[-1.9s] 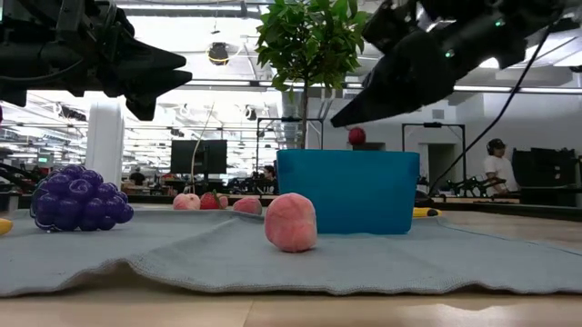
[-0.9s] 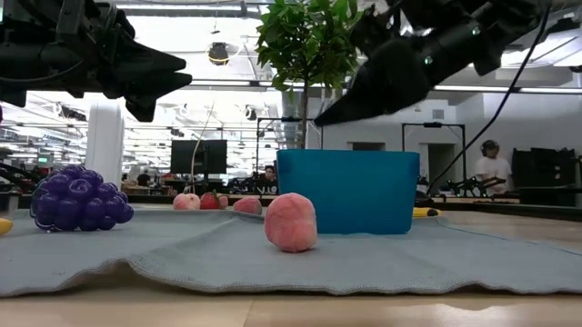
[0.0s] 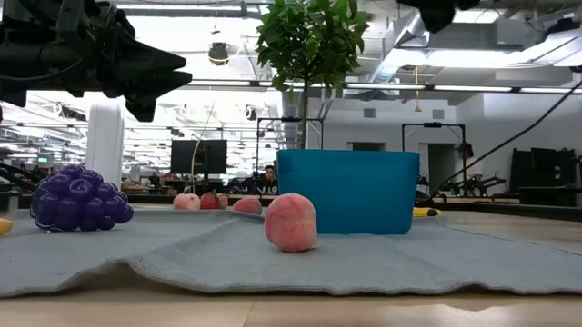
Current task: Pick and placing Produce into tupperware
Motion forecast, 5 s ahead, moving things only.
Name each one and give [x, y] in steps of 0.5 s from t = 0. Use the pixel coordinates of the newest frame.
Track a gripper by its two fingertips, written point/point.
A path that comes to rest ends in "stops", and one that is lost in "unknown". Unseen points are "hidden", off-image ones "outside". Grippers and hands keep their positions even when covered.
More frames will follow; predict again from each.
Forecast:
robot's left gripper: [191, 74]/[185, 61] [191, 79]/[185, 67] [191, 85]/[186, 73] [192, 82]/[188, 71] [193, 71]/[188, 60] [193, 72]/[188, 60] [193, 76]/[188, 64] [196, 96]/[190, 82] [189, 79]/[180, 53] [152, 113]/[141, 75] [131, 147]/[123, 127]
robot's right gripper: outside/[400, 3] [457, 30]/[452, 34] [492, 42]/[484, 47] [471, 64]/[466, 68] [443, 83]/[440, 87] [435, 95]/[434, 98] [435, 98]/[434, 101] [441, 99]/[438, 102] stops

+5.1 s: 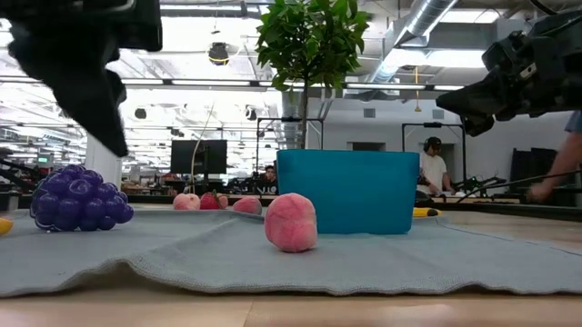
purple grape bunch: [81, 199] [81, 199] [82, 199] [84, 199] [121, 130] [158, 62] [138, 25] [123, 17] [115, 61] [112, 4] [131, 15]
robot's left gripper: [122, 157]/[111, 144] [91, 191]/[70, 192] [91, 193]/[69, 196] [85, 213]/[59, 218] [99, 207]/[78, 211] [161, 70]/[153, 58] [138, 15]/[138, 2] [127, 35]/[133, 27] [120, 79]/[127, 56] [119, 13]/outside [147, 18]/[146, 22]

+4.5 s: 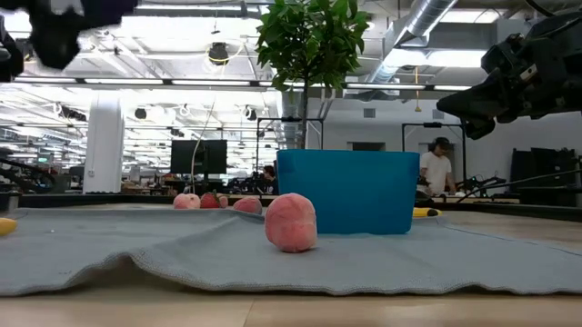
purple grape bunch: [112, 4] [131, 15] [151, 27] [177, 41] [225, 71] [284, 91] [318, 111] hidden hidden hidden hidden
robot's left gripper: [119, 13]/outside [147, 18]/[146, 22] [160, 34]/[162, 56] [182, 51]/[186, 35] [234, 80]/[239, 57] [293, 106]/[301, 84] [316, 128]/[325, 112] [305, 130]/[321, 116] [318, 53]/[323, 28] [207, 10]/outside [181, 28]/outside
robot's right gripper: [442, 103]/[439, 106] [442, 103]/[439, 106] [442, 103]/[439, 107] [442, 103]/[439, 106] [442, 103]/[439, 106] [442, 103]/[439, 107] [444, 114]/[441, 117] [443, 109]/[440, 112] [444, 99]/[441, 102] [449, 83]/[445, 87] [430, 117]/[429, 122]

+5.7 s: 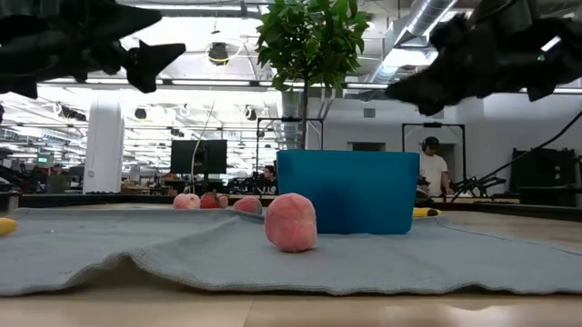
small dark berry: [432, 213] [432, 213] [432, 213] [432, 213] [432, 213] [432, 213] [433, 212] [426, 207] [407, 157] [429, 67] [459, 7]
robot's left gripper: [183, 45]/[160, 16] [165, 49]/[139, 21] [164, 70]/[141, 39] [166, 92]/[152, 64] stops
robot's right gripper: [391, 87]/[388, 92] [388, 120]/[386, 124] [405, 162]/[407, 166] [426, 168]/[432, 173] [430, 185]/[439, 191] [427, 204]/[436, 208] [430, 209]/[436, 211] [430, 208]/[433, 209] [399, 164]/[400, 167] [418, 50]/[416, 58] outside/[473, 7]

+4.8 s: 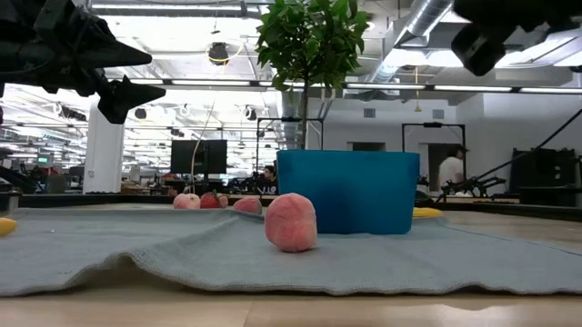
small dark berry: [459, 7] hidden hidden hidden [478, 16] [460, 39] [455, 50] [451, 56] hidden [422, 58] hidden
robot's left gripper: [165, 91]/[151, 61] [165, 91]/[151, 61] [165, 91]/[151, 61] [165, 99]/[157, 73] [166, 99]/[158, 73] [167, 91]/[158, 65] [167, 92]/[158, 66] [167, 93]/[158, 66] [167, 90]/[160, 64] [167, 90]/[160, 64] [167, 95]/[159, 69]
robot's right gripper: [464, 6]/[456, 17] outside outside outside [483, 14]/[475, 22] [463, 38]/[458, 44] [445, 65]/[445, 69] [453, 54]/[450, 59] outside [436, 47]/[432, 47] [385, 80]/[384, 78]

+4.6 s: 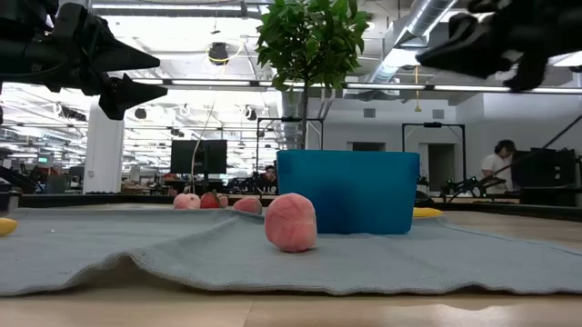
robot's right gripper: [422, 63]/[419, 61] [377, 75]/[377, 75] [359, 116]/[359, 120] [340, 145]/[340, 154] [329, 71]/[329, 83] [368, 72]/[367, 80] [384, 90]/[381, 97] [418, 63]/[414, 72] stops

